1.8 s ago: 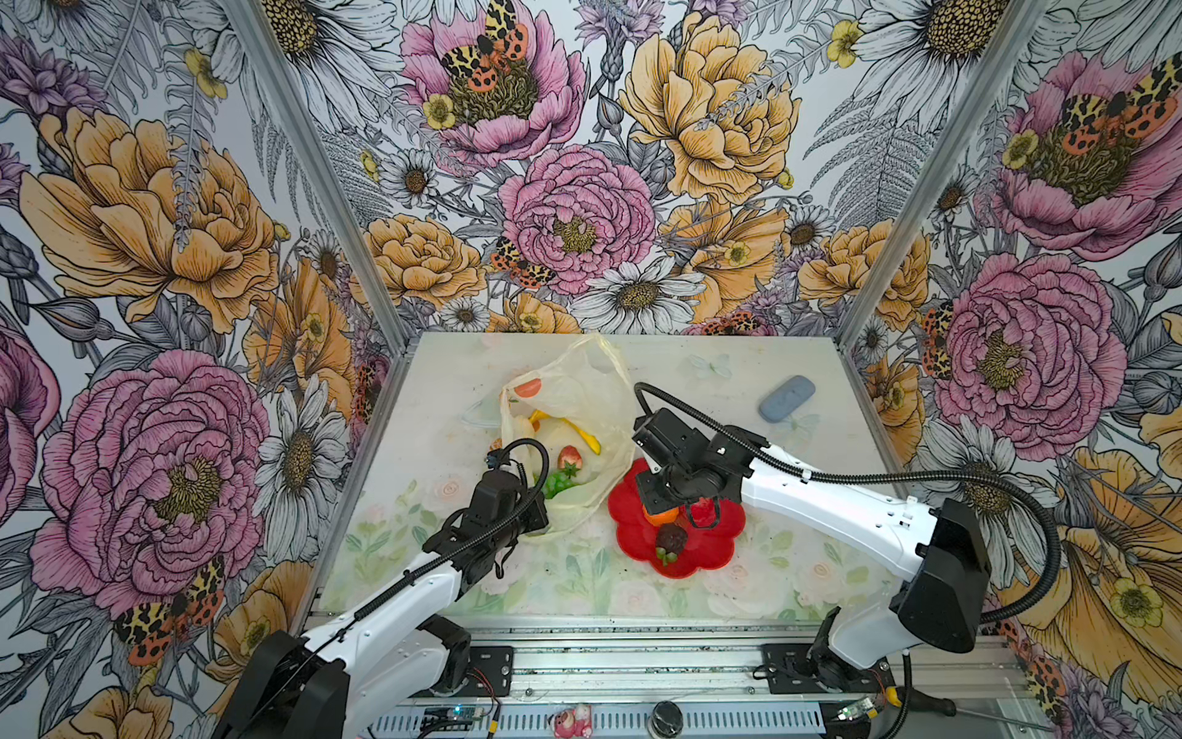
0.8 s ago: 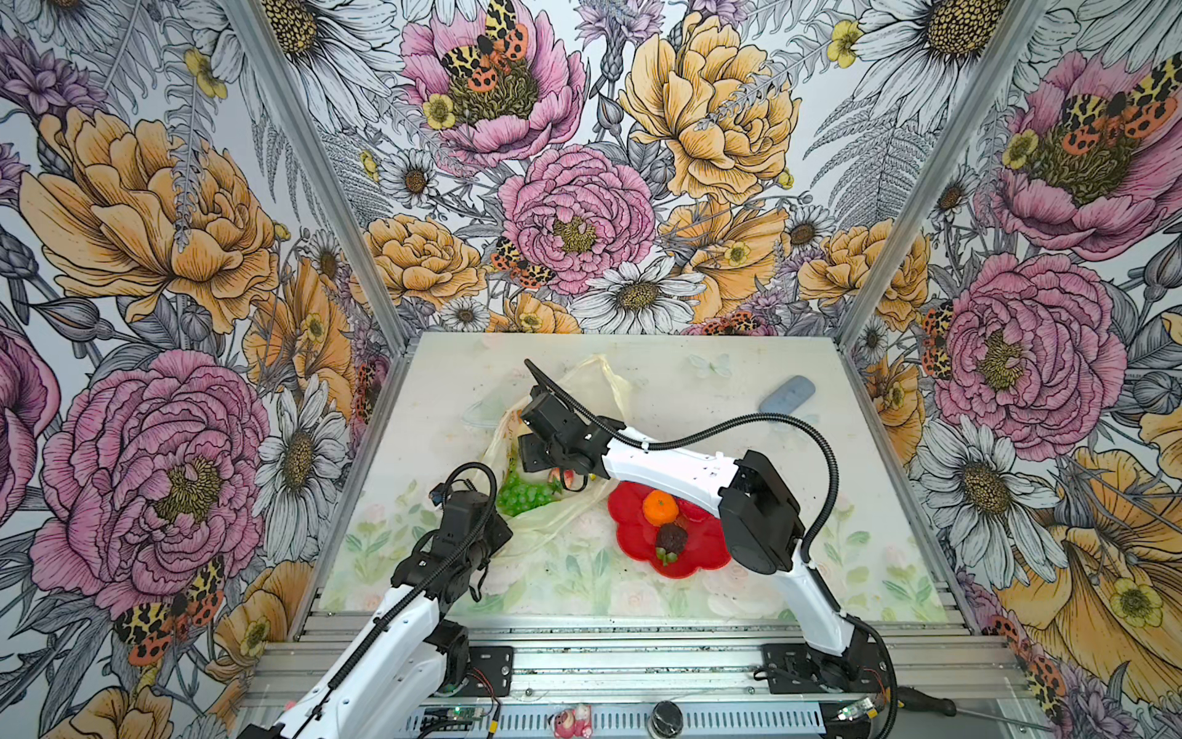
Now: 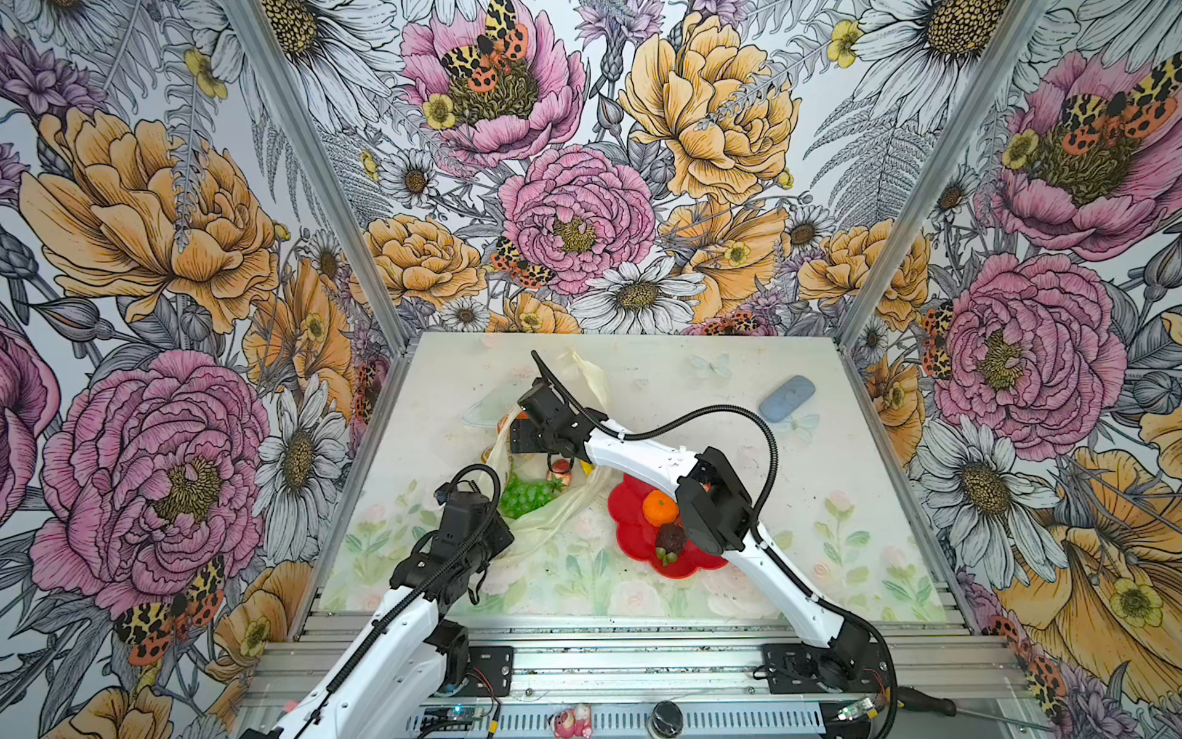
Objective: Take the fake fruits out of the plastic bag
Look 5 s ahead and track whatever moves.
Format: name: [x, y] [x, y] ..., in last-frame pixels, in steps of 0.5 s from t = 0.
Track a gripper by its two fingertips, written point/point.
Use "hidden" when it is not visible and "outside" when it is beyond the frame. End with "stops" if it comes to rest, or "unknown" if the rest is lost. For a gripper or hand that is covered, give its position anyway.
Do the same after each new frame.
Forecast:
beige round fruit: [530, 464] [528, 466] hidden hidden hidden hidden [676, 486] [676, 486] [672, 482] [674, 482] hidden
robot's left gripper: [499, 527]/[500, 527] [501, 524]/[502, 523] [499, 511]/[500, 511] [500, 489]/[501, 488] [501, 477]/[502, 477] [501, 476]/[502, 475] [501, 475]/[502, 475] [501, 475]/[502, 475] [500, 474]/[501, 474] [486, 503]/[487, 502] [478, 510]/[479, 510]
robot's right gripper: [511, 435]/[544, 434] [511, 440]/[536, 439] [509, 452]/[535, 446] [545, 466]/[571, 455] [628, 468]/[654, 458] [661, 476]/[687, 469] [660, 480]/[686, 472] [658, 479]/[687, 470] [643, 465]/[674, 454] [548, 439]/[579, 430] [493, 456]/[523, 442]

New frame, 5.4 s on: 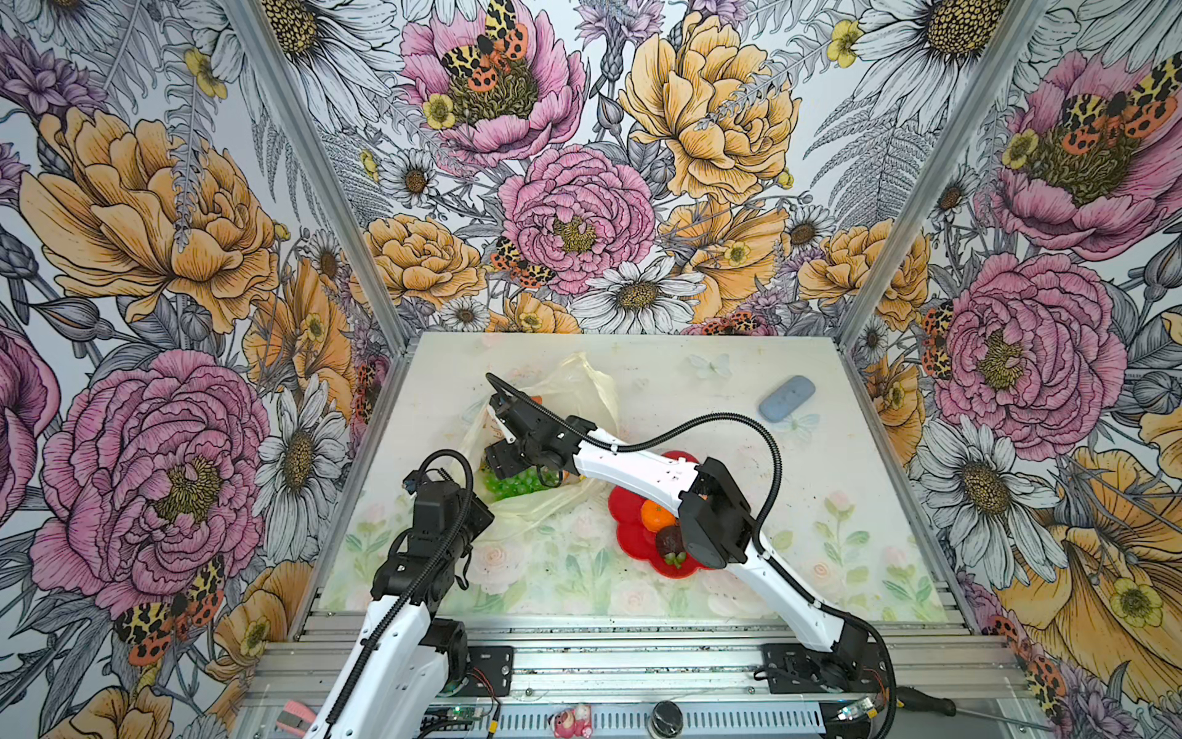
bumpy green fruit: [493, 464] [490, 464] hidden hidden hidden [545, 423] [583, 439] hidden hidden hidden hidden
robot's left gripper: [477, 503]/[477, 503] [479, 499]/[480, 499] [495, 498]/[496, 497] [496, 504]/[497, 504] [495, 507]/[496, 506] [501, 490]/[501, 489] [511, 475]/[512, 475] stops
robot's right gripper: [488, 460]/[517, 445] [483, 462]/[516, 444] [469, 457]/[505, 441] [494, 452]/[525, 441] [506, 447]/[533, 438] [521, 432]/[549, 421] [567, 449]/[595, 436] [634, 484]/[665, 473] [687, 517]/[719, 513] [688, 530]/[720, 528] [683, 530]/[721, 527]

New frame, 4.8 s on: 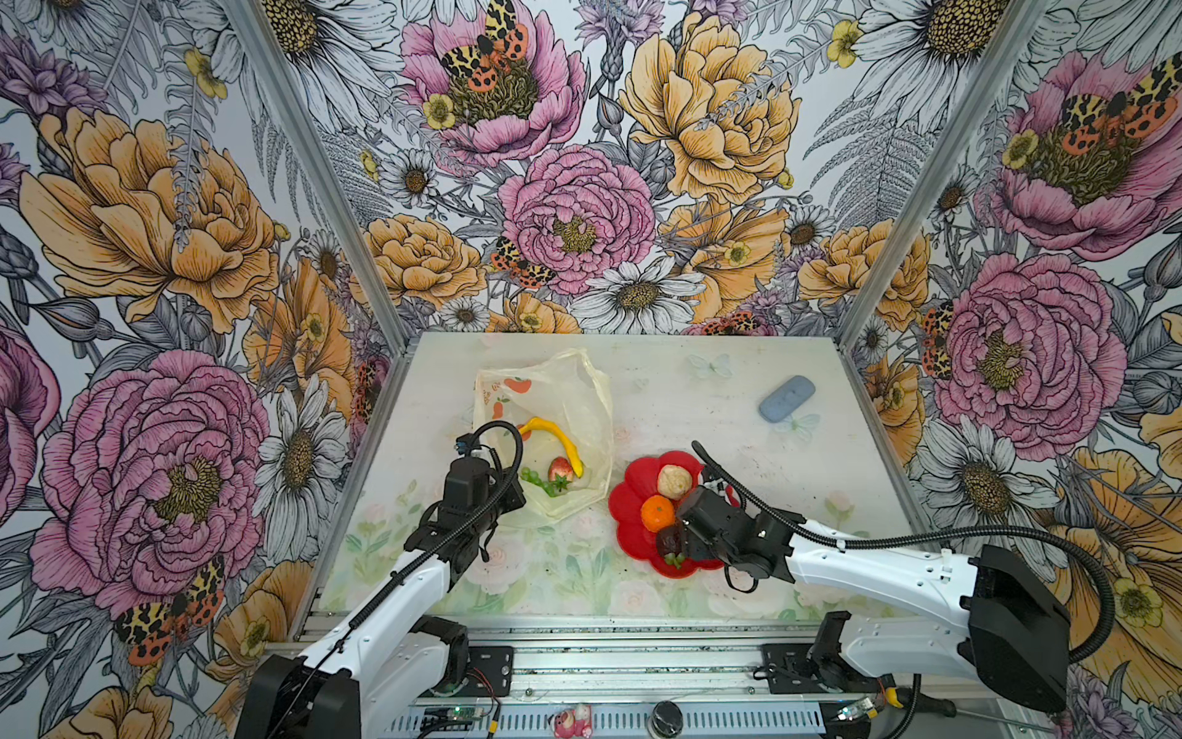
red strawberry: [560, 473] [560, 473] [560, 473] [560, 473] hidden hidden hidden hidden [556, 453] [577, 450] hidden
robot's left gripper: [516, 474]/[517, 474] [514, 472]/[514, 472] [511, 482]/[512, 482] [509, 510]/[509, 510] [511, 514]/[511, 513] [511, 514]/[511, 513] [511, 514]/[511, 514] [511, 515]/[512, 515] [515, 513]/[515, 513] [530, 481]/[531, 481] [531, 476]/[532, 476]
robot's right gripper: [684, 530]/[719, 528] [683, 530]/[721, 527] [666, 496]/[703, 492] [566, 479]/[595, 469] [548, 496]/[568, 490] [556, 489]/[567, 486] [559, 489]/[564, 488] [562, 487]/[563, 487] [560, 476]/[561, 476] [576, 468]/[577, 468] [641, 487]/[642, 487]

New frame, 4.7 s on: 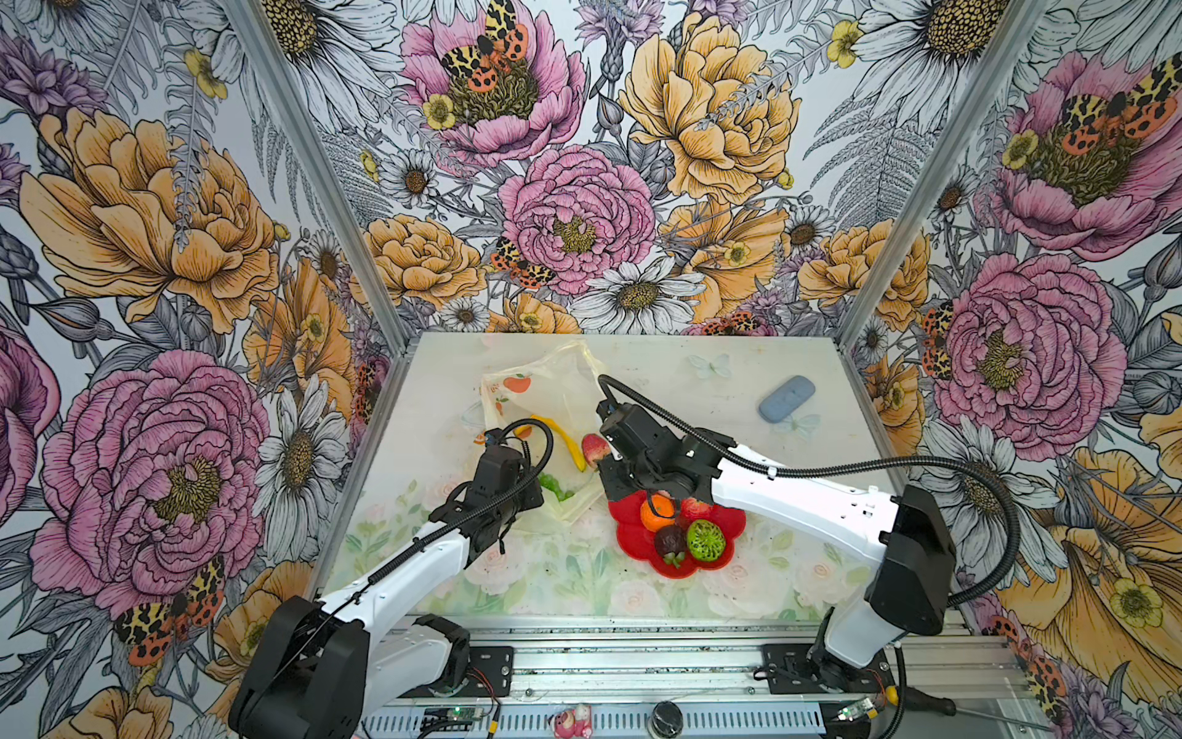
translucent plastic bag: [549, 430] [549, 430] [549, 430] [549, 430] [549, 430] [549, 430] [549, 430] [549, 431] [549, 437] [542, 450] [536, 457]
red strawberry: [595, 447] hidden hidden hidden hidden hidden hidden hidden [678, 514] stops
green grape bunch: [541, 486] [541, 486] [541, 486] [541, 486] [541, 486] [541, 486] [541, 486] [541, 486] [535, 486] [520, 487] [510, 488]
robot's left gripper: [530, 478]/[531, 478] [531, 477]/[532, 477] [530, 476]/[531, 476] [530, 476]/[531, 476] [530, 476]/[531, 476] [530, 475]/[530, 475] [530, 475]/[530, 475] [530, 474]/[530, 474] [519, 499]/[520, 499] [483, 523]/[484, 522] [466, 527]/[466, 527]
robot's right gripper: [606, 471]/[607, 471] [662, 504]/[663, 504] [694, 522]/[695, 522] [695, 528]/[695, 527] [693, 526]/[693, 526] [688, 522]/[689, 522] [680, 525]/[698, 514] [675, 508]/[701, 493] [615, 470]/[641, 460] [557, 481]/[579, 472] [557, 476]/[578, 469]

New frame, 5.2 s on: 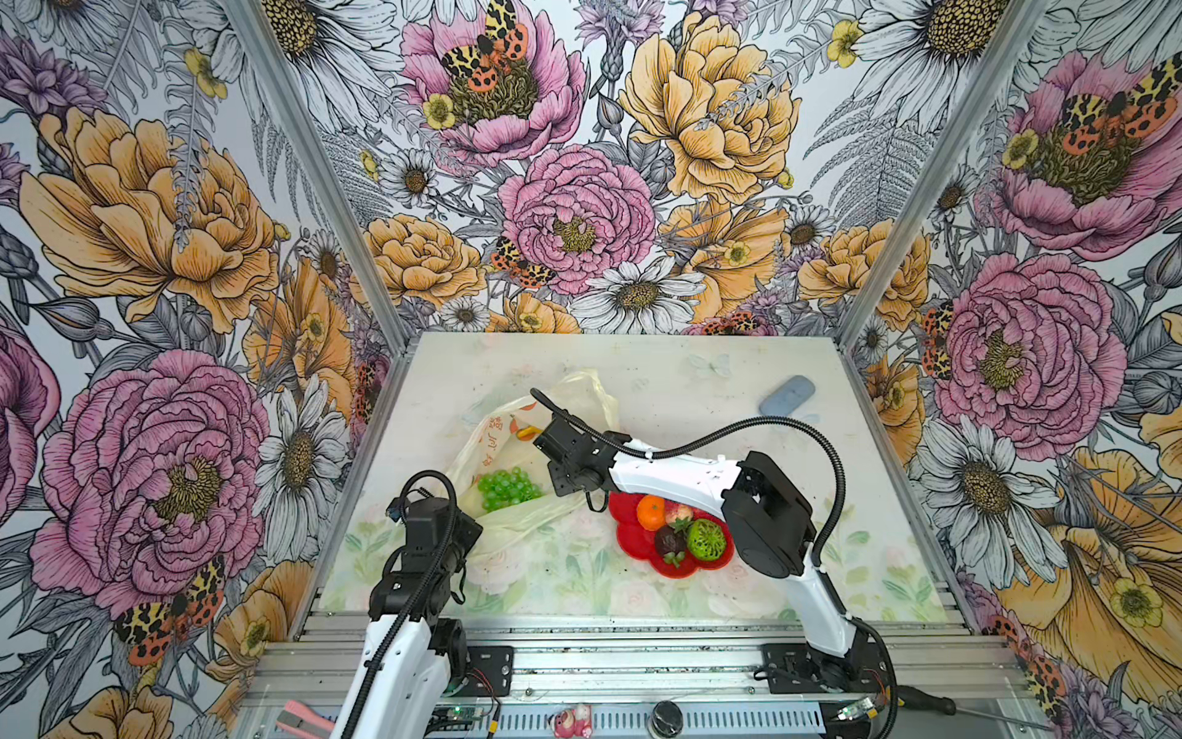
yellow banana: [550, 442] [552, 440] [548, 439] [543, 438] [537, 439] [529, 437] [522, 434] [526, 452] [510, 464] [504, 462] [518, 452]
robot's left gripper: [465, 523]/[466, 522] [497, 511]/[497, 510] [508, 512]/[509, 512] [508, 512]/[509, 512] [509, 512]/[509, 511] [509, 509]/[510, 509] [508, 505]/[509, 504] [508, 497]/[509, 497] [508, 495]/[509, 494] [508, 493]/[508, 493] [498, 492]/[499, 491]
robot's right gripper: [560, 474]/[581, 467] [565, 466]/[585, 461] [562, 463]/[573, 460] [560, 463]/[571, 460] [554, 463]/[568, 458] [554, 461]/[564, 458] [550, 456]/[559, 453] [549, 484]/[558, 480] [534, 490]/[550, 483] [524, 489]/[534, 484] [536, 479]/[546, 474]

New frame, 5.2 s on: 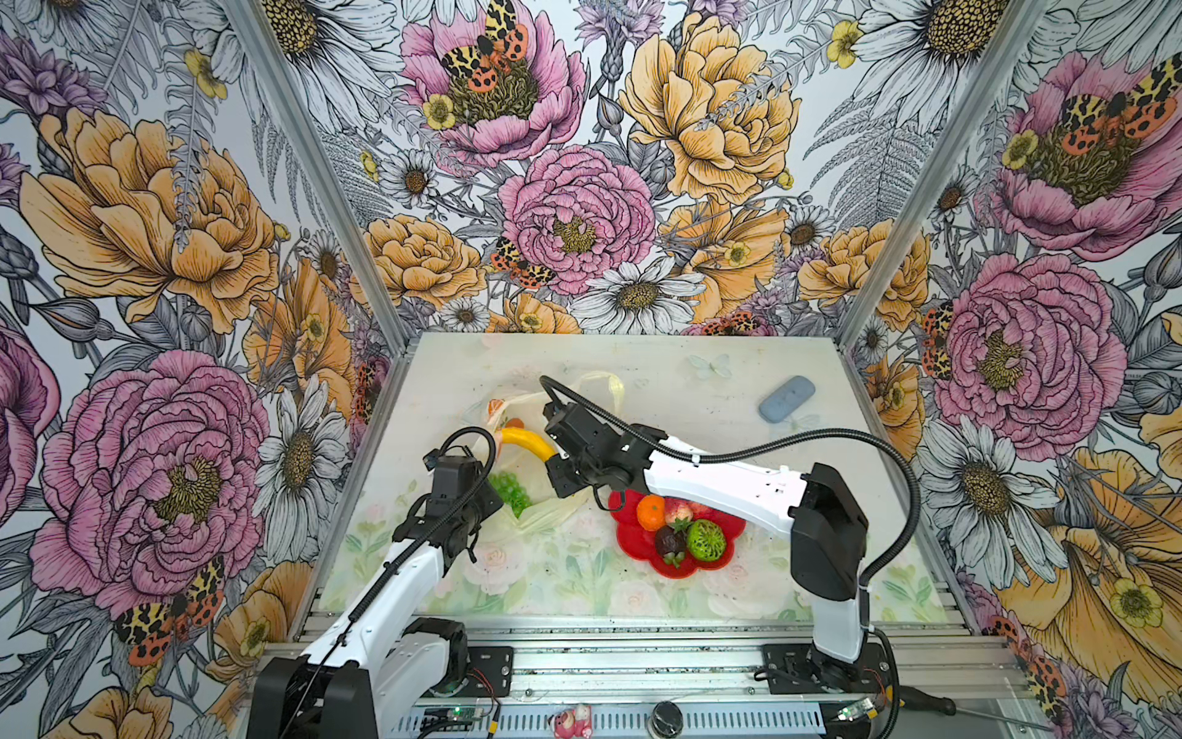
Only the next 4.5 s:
yellow banana: [532, 443] [592, 437] [643, 447] [691, 462] [709, 479] [711, 488] stops
robot's left gripper: [484, 494]/[485, 494] [474, 494]/[475, 493] [472, 485]/[473, 485] [472, 483]/[473, 482] [473, 481]/[473, 481] [473, 481]/[474, 481] [476, 481]/[477, 480] [493, 515]/[494, 514] [483, 536]/[483, 536] [478, 538]/[479, 537]
robot's right gripper: [553, 472]/[563, 467] [625, 469]/[635, 466] [679, 468]/[690, 466] [723, 498]/[734, 498] [727, 513]/[738, 513] [719, 514]/[741, 515] [708, 494]/[739, 495] [580, 473]/[611, 466] [518, 501]/[548, 488] [501, 514]/[534, 495]

